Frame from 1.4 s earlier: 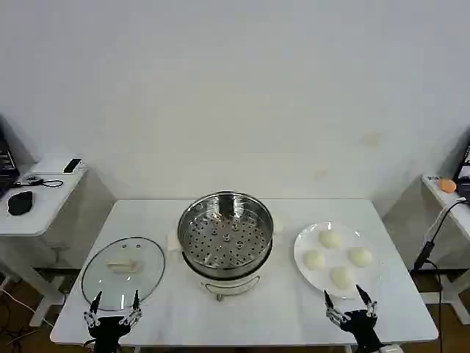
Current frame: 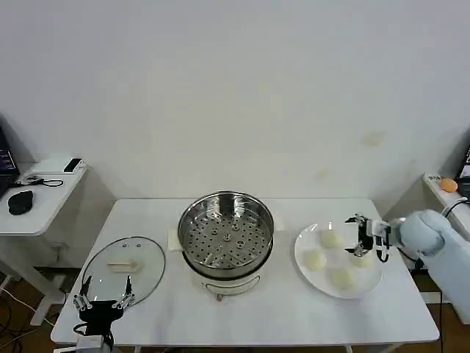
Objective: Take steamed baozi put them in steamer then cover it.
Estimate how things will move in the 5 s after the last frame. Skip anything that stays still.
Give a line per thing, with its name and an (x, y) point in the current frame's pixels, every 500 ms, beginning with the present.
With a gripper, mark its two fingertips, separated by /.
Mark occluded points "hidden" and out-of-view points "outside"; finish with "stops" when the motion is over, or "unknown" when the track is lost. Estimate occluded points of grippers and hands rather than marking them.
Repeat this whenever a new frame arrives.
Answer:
white baozi: (331, 238) (331, 238) (331, 238) (330, 234) (326, 217) (321, 200) (293, 195) (248, 199) (233, 204) (227, 211) (225, 214)
robot's left gripper: (95, 272)/(129, 272) (95, 267)/(128, 268) (91, 268)/(124, 268) (89, 266)/(122, 267) (88, 266)/(121, 266) (87, 266)/(121, 266) (80, 266)/(114, 265) (71, 268)/(106, 267) (67, 273)/(102, 271) (66, 273)/(101, 270) (69, 271)/(105, 269)
robot's right gripper: (344, 250)/(342, 227) (342, 253)/(338, 231) (335, 250)/(332, 230) (332, 250)/(329, 233) (334, 242)/(331, 225) (322, 207)/(319, 189) (279, 195)/(272, 176) (240, 212)/(227, 195) (229, 219)/(214, 207) (231, 221)/(215, 210) (234, 219)/(214, 206)

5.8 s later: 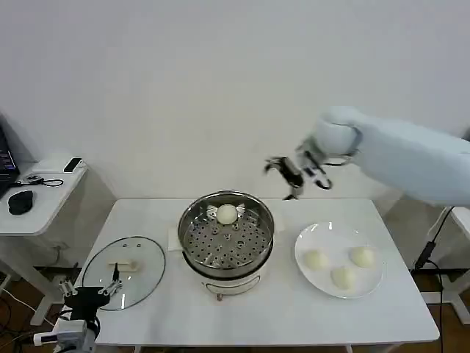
white baozi: (315, 259) (315, 259) (315, 259) (315, 259) (315, 259) (317, 257) (324, 239) (310, 209) (258, 198) (215, 214) (199, 225)
robot's left gripper: (84, 259)/(118, 259) (94, 258)/(127, 259) (91, 258)/(125, 259) (88, 259)/(121, 260) (87, 260)/(121, 261) (87, 260)/(121, 260) (89, 257)/(122, 258) (84, 252)/(118, 252) (74, 250)/(109, 250) (67, 249)/(103, 248) (66, 248)/(102, 247)
robot's right gripper: (302, 213)/(289, 191) (341, 262)/(332, 237) (335, 273)/(328, 250) (317, 271)/(311, 248) (314, 272)/(309, 253) (318, 270)/(313, 253) (324, 246)/(319, 228) (302, 215)/(297, 195) (242, 211)/(238, 192) (200, 233)/(197, 213) (194, 244)/(192, 225)

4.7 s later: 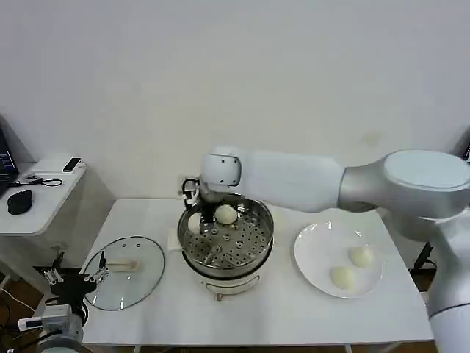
white baozi: (343, 277) (343, 277) (343, 277) (343, 277) (343, 277) (343, 277) (343, 277) (343, 277) (342, 276) (342, 257) (336, 225)
robot's left gripper: (67, 249)/(102, 247) (67, 248)/(102, 247) (66, 246)/(102, 245) (73, 243)/(108, 243) (86, 247)/(120, 247) (92, 251)/(125, 252) (87, 255)/(120, 256) stops
robot's right gripper: (194, 240)/(192, 221) (195, 245)/(192, 227) (198, 240)/(195, 217) (246, 222)/(240, 198) (317, 246)/(310, 222) (349, 280)/(340, 255) (351, 292)/(343, 267) (346, 292)/(339, 270) (342, 289)/(337, 270) (346, 273)/(341, 254) (332, 232)/(328, 213)

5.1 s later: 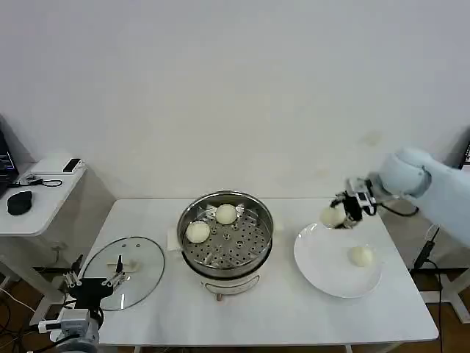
white baozi: (333, 216) (281, 196) (234, 221) (221, 246) (221, 254) stops
robot's left gripper: (86, 252)/(119, 252) (77, 250)/(111, 250) (68, 251)/(104, 250) (66, 252)/(102, 251) (68, 252)/(104, 251) (69, 248)/(104, 247) (73, 243)/(108, 244) (85, 243)/(119, 245) (93, 245)/(126, 247) (89, 248)/(122, 250) (87, 248)/(120, 250)
robot's right gripper: (325, 225)/(320, 205) (272, 211)/(264, 191) (234, 241)/(221, 224) (227, 261)/(210, 248) (231, 268)/(210, 252) (231, 250)/(211, 233) (269, 214)/(254, 193) (341, 239)/(331, 215) (369, 262)/(362, 238) (369, 266)/(364, 244) (363, 269)/(358, 247)

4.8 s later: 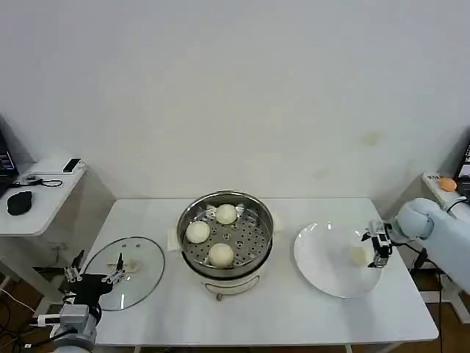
white baozi: (361, 256) (362, 252) (362, 247) (349, 231) (311, 204) (260, 205) (242, 224) (244, 227) (245, 231) stops
robot's right gripper: (364, 268)/(359, 246) (360, 268)/(356, 248) (360, 265)/(357, 248) (351, 242)/(347, 224) (302, 210)/(300, 190) (249, 217)/(248, 197) (239, 237)/(239, 218) (242, 246)/(241, 227) (243, 242)/(243, 219) (240, 226)/(243, 202) (238, 206)/(251, 183)

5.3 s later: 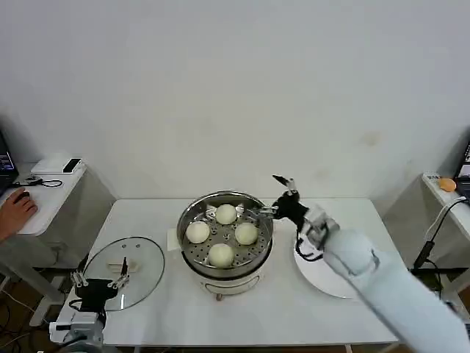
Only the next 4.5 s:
glass lid with cream handle: (123, 274) (123, 274) (123, 274) (123, 274) (123, 274) (123, 274) (123, 273) (114, 267) (106, 253) (117, 233)
robot's left gripper: (93, 252)/(125, 254) (91, 256)/(120, 265) (111, 257)/(125, 271) (117, 254)/(124, 269) (115, 250)/(120, 266) (120, 244)/(123, 260) (122, 252)/(122, 252) (117, 248)/(117, 248) (104, 232)/(104, 232) (109, 207)/(109, 207)
robot's right gripper: (252, 192)/(272, 173) (340, 210)/(369, 204) (379, 248)/(413, 248) (392, 262)/(428, 263) (392, 267)/(428, 269) (389, 271)/(424, 273) (388, 271)/(422, 273) (386, 270)/(420, 271) (377, 270)/(411, 270) (371, 272)/(403, 272)

